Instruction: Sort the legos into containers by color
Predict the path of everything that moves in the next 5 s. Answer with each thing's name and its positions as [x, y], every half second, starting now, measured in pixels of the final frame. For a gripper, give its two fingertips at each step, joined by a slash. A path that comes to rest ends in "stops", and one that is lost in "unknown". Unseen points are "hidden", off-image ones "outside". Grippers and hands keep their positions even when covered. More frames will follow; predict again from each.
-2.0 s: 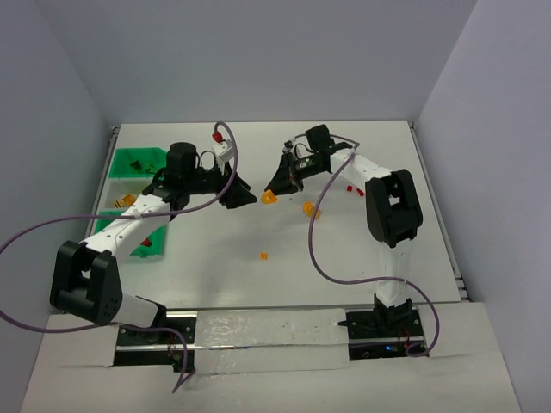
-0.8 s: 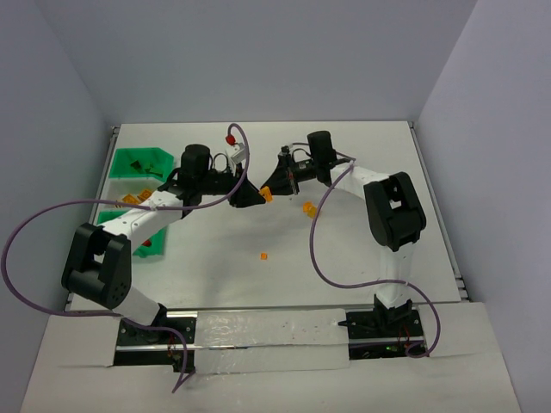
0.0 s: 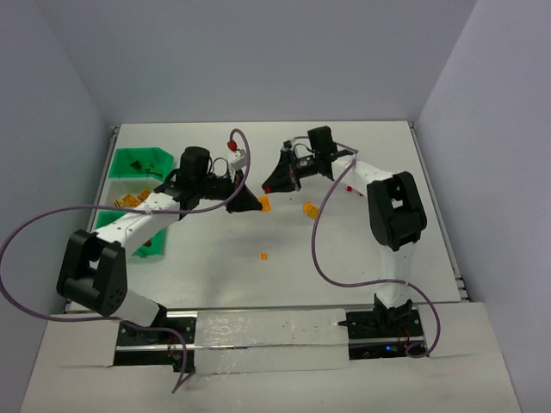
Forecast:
round orange lego: [264, 204] [173, 187] [135, 189] [135, 199] hidden hidden [135, 202] [135, 202] [135, 202] hidden hidden
tiny red lego: [268, 190] [277, 185] [277, 187] [270, 190] [270, 184] [271, 178] hidden hidden [260, 176] [218, 185] [157, 210]
robot's left gripper: [262, 206]/[262, 206] [168, 175]/[168, 175] [134, 188]/[134, 188] [128, 185]/[143, 184] [217, 172]/[231, 179] [245, 177]/[261, 177] [260, 174]/[274, 174] [266, 175]/[271, 175] [265, 174]/[267, 174] [209, 183]/[211, 183] [127, 218]/[129, 219]
robot's right gripper: [263, 187]/[264, 190] [277, 179]/[280, 180] [272, 185]/[274, 186] [268, 191]/[271, 191] [267, 180]/[269, 183] [269, 172]/[272, 176] [267, 171]/[269, 175] [266, 173]/[267, 178] [263, 169]/[268, 183] [274, 157]/[287, 176] [289, 171]/[312, 170]

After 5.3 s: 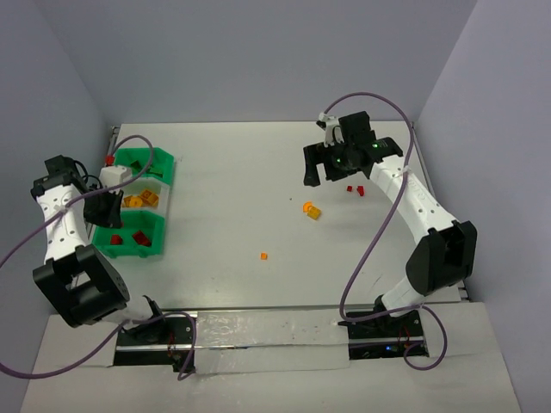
robot's left gripper: [118, 225]/[120, 225] [117, 230]/[126, 233] [144, 194]/[155, 201] [250, 227]/[251, 239] [264, 232]/[263, 245] [265, 249]/[264, 262] [267, 249]/[267, 258] [267, 252]/[267, 255] [260, 236]/[263, 253] [258, 240]/[261, 257] [263, 246]/[265, 259]
robot's right gripper: [306, 182]/[330, 175] [310, 184]/[335, 175] [315, 187]/[339, 180] [338, 185]/[362, 182] [343, 187]/[367, 185] [345, 189]/[369, 188] [345, 190]/[369, 189] [345, 193]/[368, 192] stops

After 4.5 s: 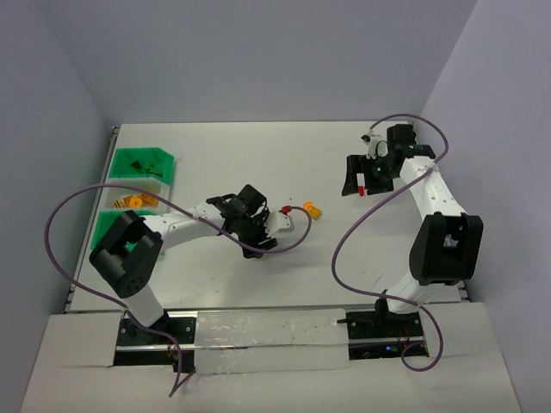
yellow lego brick: [314, 213] [314, 213] [314, 213] [314, 213] [314, 213] [314, 213] [314, 213] [314, 213] [314, 213] [314, 213] [292, 200]
robot's left gripper: [258, 240]/[261, 257] [263, 246]/[265, 260] [264, 251]/[264, 253] [250, 226]/[251, 228] [169, 190]/[172, 191] [138, 195]/[143, 196] [135, 192]/[149, 196] [192, 174]/[202, 180] [201, 168]/[210, 174] [201, 170]/[211, 175] [202, 178]/[215, 184]
robot's right gripper: [343, 194]/[367, 193] [343, 195]/[366, 194] [344, 195]/[367, 194] [343, 195]/[366, 194] [342, 195]/[365, 195] [342, 195]/[364, 195] [334, 200]/[356, 196] [315, 217]/[336, 207] [309, 218]/[326, 206] [312, 218]/[318, 212] [288, 202]/[295, 199]

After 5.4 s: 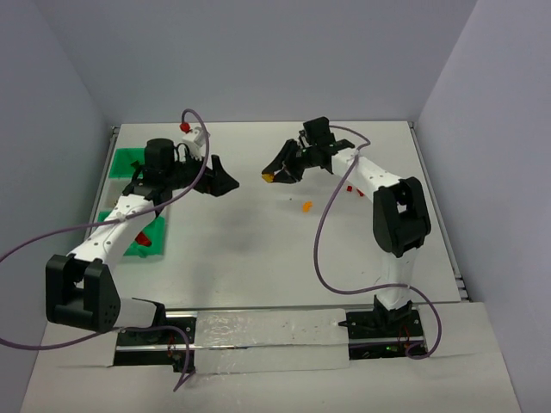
yellow lego brick: [268, 177] hidden hidden hidden hidden [125, 201] stops
robot's left gripper: [221, 176]/[238, 183] [238, 179]/[260, 182] [243, 174]/[258, 176] [237, 173]/[242, 173] [141, 175]/[147, 175] [125, 197]/[131, 196] [118, 191]/[130, 189] [116, 189]/[133, 187] [114, 183]/[133, 181] [115, 181]/[135, 179] [124, 176]/[144, 174]
robot's right gripper: [263, 174]/[269, 180] [248, 174]/[252, 184] [244, 174]/[246, 185] [241, 167]/[244, 188] [254, 147]/[271, 165] [286, 180]/[312, 183] [297, 189]/[321, 190] [301, 203]/[320, 205] [300, 211]/[315, 212] [302, 210]/[311, 210] [302, 213]/[306, 213]

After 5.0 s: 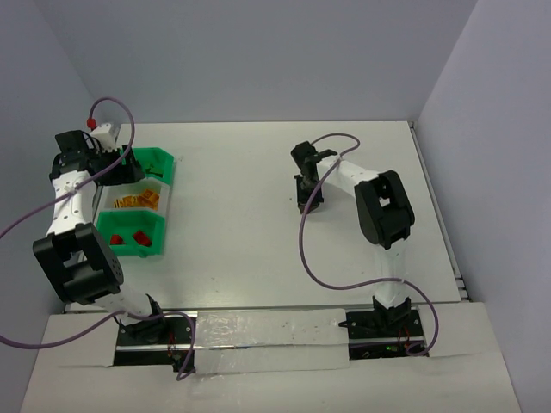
curved orange lego: [307, 206] hidden [243, 207] [236, 208] [233, 208] hidden hidden hidden [126, 188] [125, 196] [126, 199]
robot's left gripper: [123, 177]/[143, 175] [162, 180]/[177, 177] [210, 198]/[217, 192] [232, 198]/[236, 194] [237, 205]/[241, 201] [237, 204]/[240, 202] [240, 205]/[240, 205] [220, 202]/[220, 202] [138, 180]/[138, 180] [122, 191]/[127, 191] [121, 189]/[135, 188]
robot's right gripper: [302, 212]/[306, 212] [279, 211]/[283, 210] [248, 213]/[251, 210] [233, 219]/[236, 216] [233, 215]/[236, 212] [237, 214]/[239, 211] [238, 212]/[241, 209] [232, 218]/[250, 200] [267, 194]/[288, 182] [294, 181]/[318, 173] [330, 177]/[354, 173]

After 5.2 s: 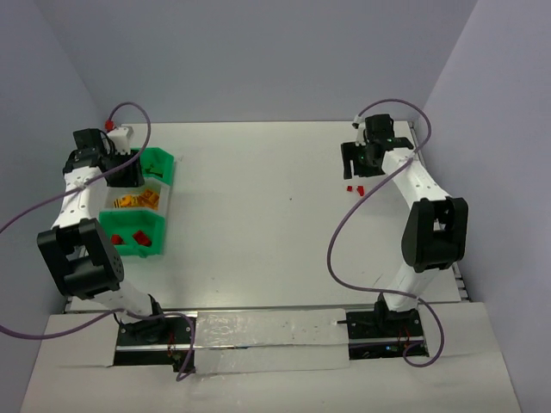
red lego piece: [361, 190] [361, 190] [361, 190] [361, 190] [361, 190] [346, 184] [293, 172] [245, 185] [239, 191] [237, 194] [230, 196]
robot's left gripper: [131, 181]/[144, 181] [152, 168]/[165, 170] [152, 167]/[166, 168] [152, 167]/[166, 168] [152, 165]/[166, 167] [158, 165]/[172, 165] [195, 165]/[206, 161] [226, 187]/[233, 180] [237, 190]/[240, 186] [240, 193]/[240, 191] [197, 194]/[199, 194]
robot's right gripper: [345, 177]/[366, 175] [363, 191]/[374, 190] [362, 193]/[374, 192] [360, 193]/[370, 192] [361, 194]/[365, 194] [359, 193]/[361, 192] [288, 182]/[289, 181] [245, 193]/[247, 191] [241, 196]/[243, 195] [242, 199]/[243, 197] [244, 203]/[260, 185]

